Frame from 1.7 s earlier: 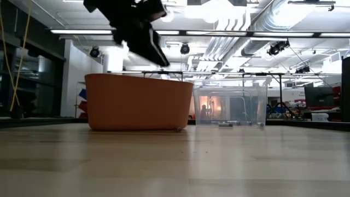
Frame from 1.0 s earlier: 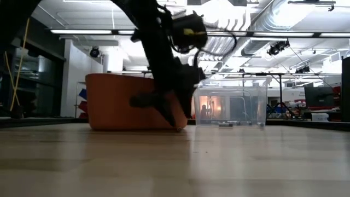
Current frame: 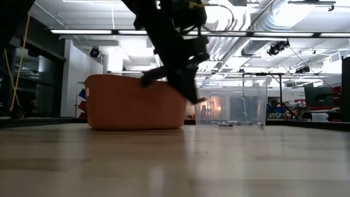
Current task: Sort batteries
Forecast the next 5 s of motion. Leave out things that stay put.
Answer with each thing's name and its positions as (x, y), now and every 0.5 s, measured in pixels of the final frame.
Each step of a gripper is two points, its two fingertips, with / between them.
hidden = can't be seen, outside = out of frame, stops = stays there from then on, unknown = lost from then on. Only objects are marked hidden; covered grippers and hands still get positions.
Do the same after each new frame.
orange plastic basket: (137, 102) (136, 102) (133, 102) (128, 102) (124, 102) (124, 102) (108, 101) (101, 100) (98, 99) (98, 99) (101, 99)
clear plastic bin: (231, 103) (230, 103) (228, 103) (222, 101) (218, 100) stops
cylindrical battery: (200, 101) (213, 115) (215, 124) (202, 125) (191, 126) stops
robot's left gripper: (192, 105)/(191, 105) (212, 70)/(212, 70) (213, 69)/(213, 69) (194, 79)/(194, 79) (174, 29)/(174, 29) (123, 57)/(123, 57) (76, 91)/(76, 91) (119, 66)/(119, 66) (108, 62)/(108, 62) (126, 88)/(126, 88) (150, 62)/(150, 62)
robot's right gripper: outside outside outside outside outside (207, 12)/(208, 15) (190, 32)/(191, 33) (193, 21)/(194, 23) (202, 31)/(202, 33) (198, 25)/(198, 28) (202, 36)/(202, 37)

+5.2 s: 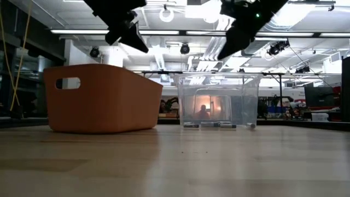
orange plastic basket: (102, 99) (102, 99) (102, 99) (102, 99) (102, 99) (102, 99) (102, 99) (102, 99) (109, 100) (114, 101) (114, 101)
clear plastic bin: (218, 100) (218, 100) (218, 100) (221, 100) (225, 99) stops
cylindrical battery: (228, 126) (228, 126) (228, 126) (230, 127) (232, 127) (233, 127) stops
robot's left gripper: (148, 51)/(148, 51) (136, 50)/(136, 50) (112, 59)/(112, 59) (111, 57)/(111, 57) (112, 56)/(112, 56) (114, 63)/(114, 63) (128, 50)/(128, 50) (98, 29)/(98, 29) (111, 83)/(111, 83) (149, 49)/(149, 49) (105, 34)/(105, 34)
robot's right gripper: (217, 58)/(219, 55) (238, 64)/(239, 64) (244, 78)/(244, 78) (245, 78)/(245, 78) (243, 57)/(243, 57) (242, 63)/(242, 63) (258, 85)/(258, 85) (257, 80)/(257, 80) (256, 79)/(256, 79) (256, 79)/(256, 79) (252, 54)/(252, 54)

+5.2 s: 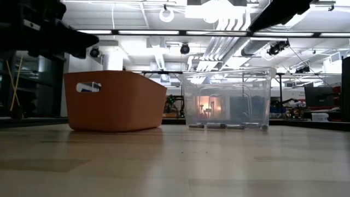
robot's left gripper: (98, 39)/(98, 39) (96, 54)/(96, 54) (99, 57)/(99, 57) (98, 54)/(98, 54) (84, 16)/(84, 16) (88, 40)/(88, 40) (91, 49)/(91, 49) stops
robot's right gripper: (250, 32)/(250, 32) (260, 29)/(260, 29) (247, 34)/(247, 34) (257, 65)/(257, 65) (257, 71)/(257, 71) (272, 46)/(272, 46) (267, 49)/(267, 49) (267, 52)/(267, 52) (267, 56)/(267, 56) stops

